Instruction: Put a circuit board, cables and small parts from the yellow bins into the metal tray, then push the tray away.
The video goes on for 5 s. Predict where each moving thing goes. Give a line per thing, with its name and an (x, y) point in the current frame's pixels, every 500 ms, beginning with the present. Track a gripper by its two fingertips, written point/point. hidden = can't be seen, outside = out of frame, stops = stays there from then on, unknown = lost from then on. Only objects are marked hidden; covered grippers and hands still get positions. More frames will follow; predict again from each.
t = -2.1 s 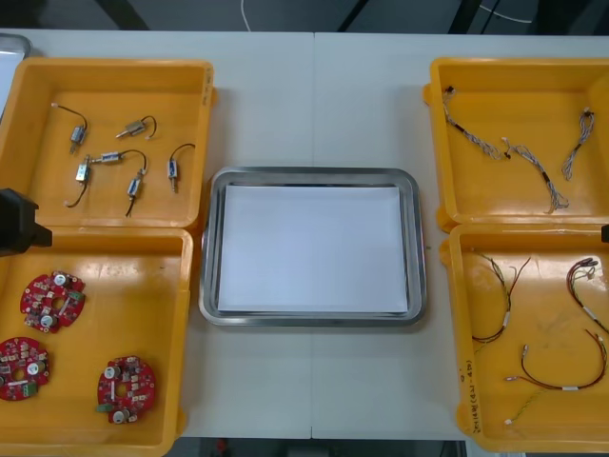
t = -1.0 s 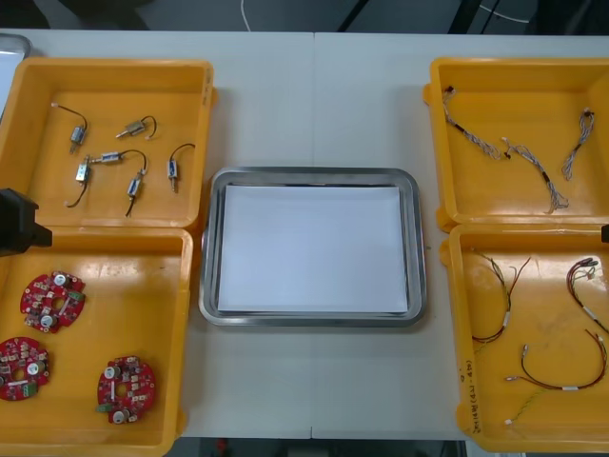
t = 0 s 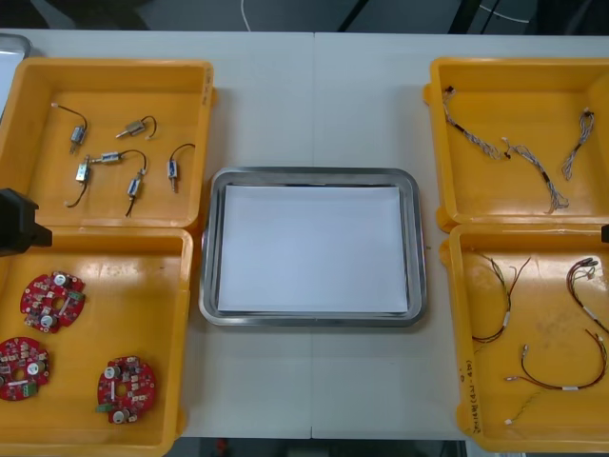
robot's left gripper: (46, 241)/(8, 249) (46, 241)/(8, 249) (46, 241)/(8, 249) (46, 241)/(8, 249) (46, 241)/(8, 249) (46, 241)/(8, 249) (46, 253)/(7, 260) (44, 289)/(4, 296) (58, 308)/(22, 316) (55, 335)/(20, 344) (43, 344)/(7, 349)
robot's right gripper: (602, 236)/outside (602, 236)/outside (602, 236)/outside (602, 236)/outside (602, 236)/outside (602, 236)/outside (604, 240)/outside (607, 250)/outside outside outside (601, 292)/outside

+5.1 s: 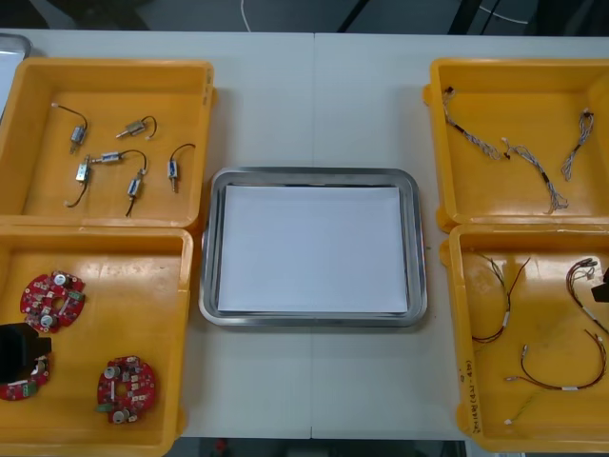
round red circuit board: (20, 368) (20, 368) (20, 368) (20, 368) (22, 368) (21, 368) hidden (2, 310) (34, 289) (87, 252) (140, 216)
red and black cable: (587, 294) (587, 294) (587, 294) (587, 294) (587, 294) (587, 294) (587, 295) (593, 295) (598, 277) (600, 246) (601, 215)
robot's left gripper: (46, 344)/(11, 350) (53, 354)/(19, 360) (59, 361)/(27, 367) (63, 365)/(31, 371) (58, 362)/(39, 365) (55, 365)/(45, 367) (28, 359)/(17, 361) (25, 322)/(13, 324) (38, 272)/(27, 273) (100, 255)/(90, 252) (159, 239)/(150, 235)
robot's right gripper: (595, 294)/outside (587, 301)/outside (588, 305)/outside (584, 313)/outside (579, 315)/(607, 311) (576, 320)/(605, 316) (575, 318)/(605, 314) (588, 315)/(588, 315) (603, 319)/(603, 319) outside outside

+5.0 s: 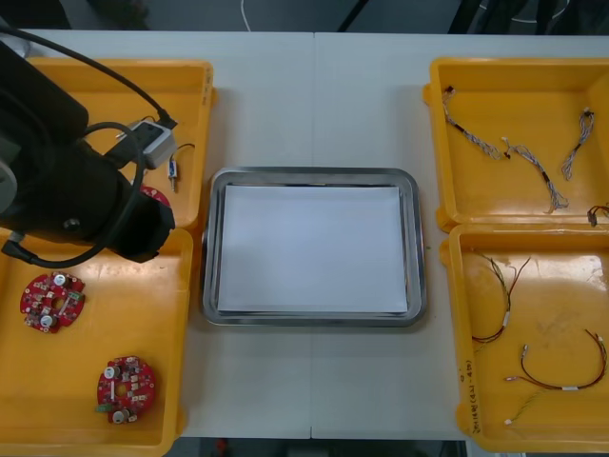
round red circuit board: (140, 216) (196, 239) (244, 267) (250, 273) (256, 279) stops
red and black cable: (601, 215) (593, 214) (579, 231) (577, 232) (575, 232) (575, 232) (575, 232) (550, 217) (490, 205) (436, 218) (398, 232)
robot's left gripper: (159, 239)/(150, 235) (232, 251)/(224, 245) (263, 281)/(255, 275) (275, 296)/(268, 291) (285, 303)/(263, 287) (282, 289)/(256, 273) (247, 243)/(216, 230) (210, 167)/(175, 164) (126, 164)/(91, 165) (69, 162)/(34, 168) (57, 150)/(24, 154)
robot's right gripper: outside (599, 226)/(599, 226) (580, 232)/(580, 232) (577, 234)/(577, 234) (576, 235)/(577, 234) (576, 235)/(576, 234) (576, 235)/(576, 234) (553, 219)/(554, 218) (491, 202)/(492, 202) (445, 233)/(446, 232) (399, 220)/(399, 219)

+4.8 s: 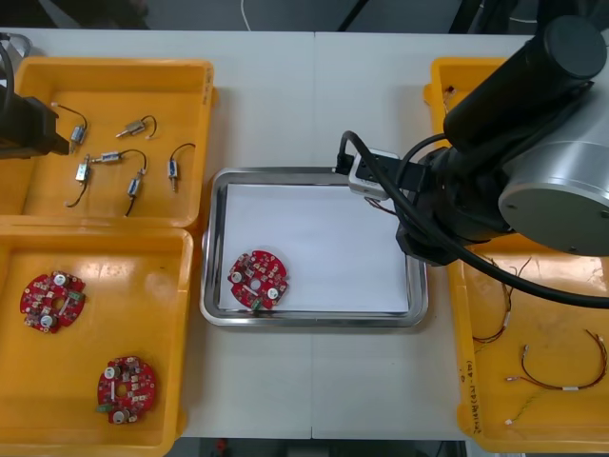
red and black cable: (404, 227) (387, 241) (370, 255) (353, 269) (352, 276) (353, 279) (356, 278) (364, 275) (359, 267) (356, 267) (355, 275)
small silver solenoid with wire: (76, 130) (76, 130) (76, 130) (76, 130) (76, 130) hidden hidden (77, 126) (66, 119) (65, 126) (74, 132)
robot's left gripper: (66, 151)/(32, 155) (55, 135)/(22, 137) (77, 121)/(47, 124) (82, 120)/(53, 123) (95, 134)/(68, 135) (92, 137)/(79, 138) (94, 141)/(87, 141) (88, 134)/(80, 134) (78, 128)/(69, 127) (76, 136)/(67, 134) (85, 141)/(76, 139)
robot's right gripper: (408, 222)/(409, 221) (392, 232)/(392, 232) (357, 236)/(358, 236) (350, 258)/(350, 257) (349, 274)/(349, 273) (350, 284)/(351, 274) (350, 293)/(352, 263) (362, 283)/(366, 253) (354, 279)/(358, 249) (353, 262)/(353, 262) (353, 262)/(353, 262)

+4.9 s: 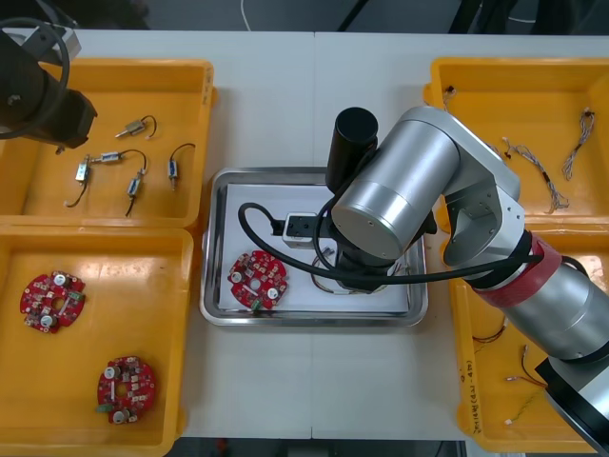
small silver solenoid with wire: (69, 131) (98, 137) (125, 142) (138, 146) (160, 153) hidden hidden hidden hidden hidden (245, 213)
robot's left gripper: (80, 139)/(71, 137) (110, 145)/(100, 144) (139, 146)/(129, 147) (145, 149)/(136, 149) (168, 157)/(159, 157) (225, 182)/(216, 181) (252, 204)/(243, 202) (250, 209)/(242, 207) (255, 212)/(234, 209) (259, 212)/(230, 207) (242, 189)/(210, 188)
robot's right gripper: (353, 262)/(353, 262) (362, 269)/(368, 238) (382, 197)/(397, 168) (451, 136)/(477, 112) (522, 107)/(556, 89) (559, 99)/(595, 91) (567, 119)/(604, 120) (580, 107)/outside (583, 118)/outside (564, 135)/(593, 145) (564, 137)/(593, 148)

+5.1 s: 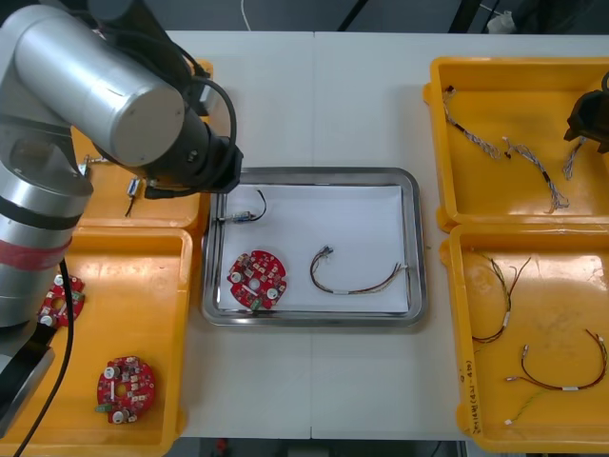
small silver solenoid with wire: (82, 178) (82, 178) (82, 178) (82, 178) (82, 178) (82, 178) (82, 178) (81, 178) (81, 178) (68, 171) (55, 165)
grey twisted cable bundle: (580, 142) (580, 142) (580, 142) (580, 142) (580, 142) (580, 143) (581, 144) (591, 128) (602, 108) (605, 49) (566, 46)
robot's left gripper: (230, 183)/(197, 183) (161, 144)/(127, 150) (110, 132)/(76, 139) (92, 144)/(59, 146) (87, 151)/(56, 148) (86, 156)/(57, 155) (99, 177)/(71, 175) (91, 177)/(81, 177) (90, 177)/(82, 177) (78, 173)/(69, 172) (66, 165)/(57, 163)
robot's right gripper: (565, 141)/(593, 152) (563, 135)/(590, 147) (562, 151)/(587, 164) (560, 159)/(584, 173) (555, 158)/(579, 173) (563, 164)/(569, 168) (567, 165)/(567, 165) (590, 148)/(590, 149) outside outside (570, 60)/(570, 60)

